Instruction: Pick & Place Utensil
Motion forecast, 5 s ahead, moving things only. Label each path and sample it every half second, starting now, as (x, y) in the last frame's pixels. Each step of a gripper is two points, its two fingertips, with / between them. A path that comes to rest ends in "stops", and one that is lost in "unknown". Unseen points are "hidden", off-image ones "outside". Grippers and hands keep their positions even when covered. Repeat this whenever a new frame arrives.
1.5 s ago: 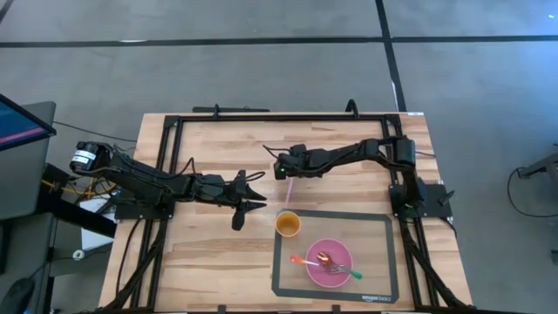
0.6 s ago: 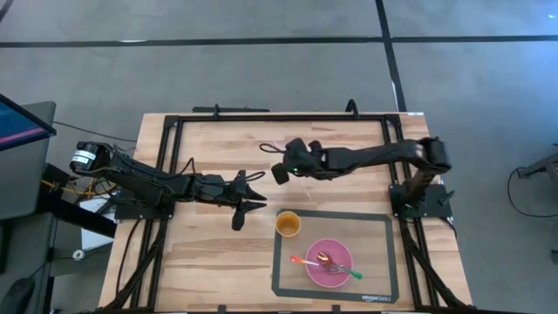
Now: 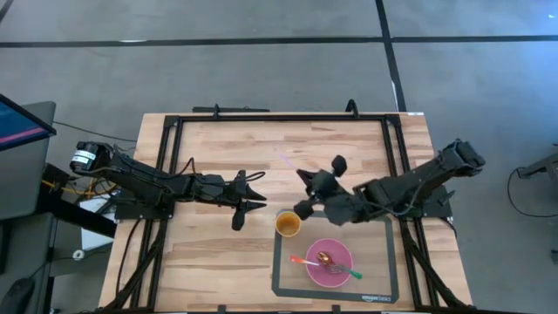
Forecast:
pink plastic straw: (296, 169) (293, 182) (289, 195) (282, 208) (275, 215) (270, 217) (269, 218) stops
robot's left gripper: (267, 200)/(267, 205) (267, 200)/(267, 205) (267, 200)/(267, 205) (267, 200)/(267, 205) (267, 200)/(267, 205) (267, 200)/(267, 205) (257, 189)/(256, 193) (229, 178)/(229, 178) (212, 179)/(212, 180) (214, 182)/(214, 182) (218, 183)/(218, 184)
robot's right gripper: (297, 171)/(297, 171) (308, 177)/(308, 177) (295, 198)/(295, 198) (278, 209)/(278, 209) (273, 213)/(273, 212) (278, 214)/(277, 207) (312, 196)/(311, 188) (331, 184)/(330, 176) (341, 199)/(339, 192) (352, 197)/(350, 190) (354, 198)/(352, 191)

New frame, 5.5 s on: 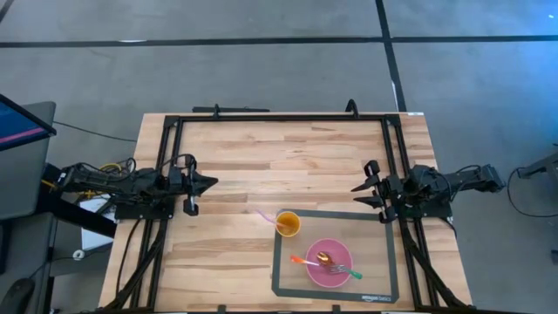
robot's left gripper: (218, 180)/(218, 181) (218, 180)/(218, 181) (220, 181)/(220, 182) (225, 185)/(225, 186) (228, 190)/(228, 190) (227, 178)/(227, 178) (228, 202)/(227, 203) (221, 203)/(221, 203) (219, 199)/(219, 200) (217, 203)/(216, 204) (217, 206)/(217, 207)

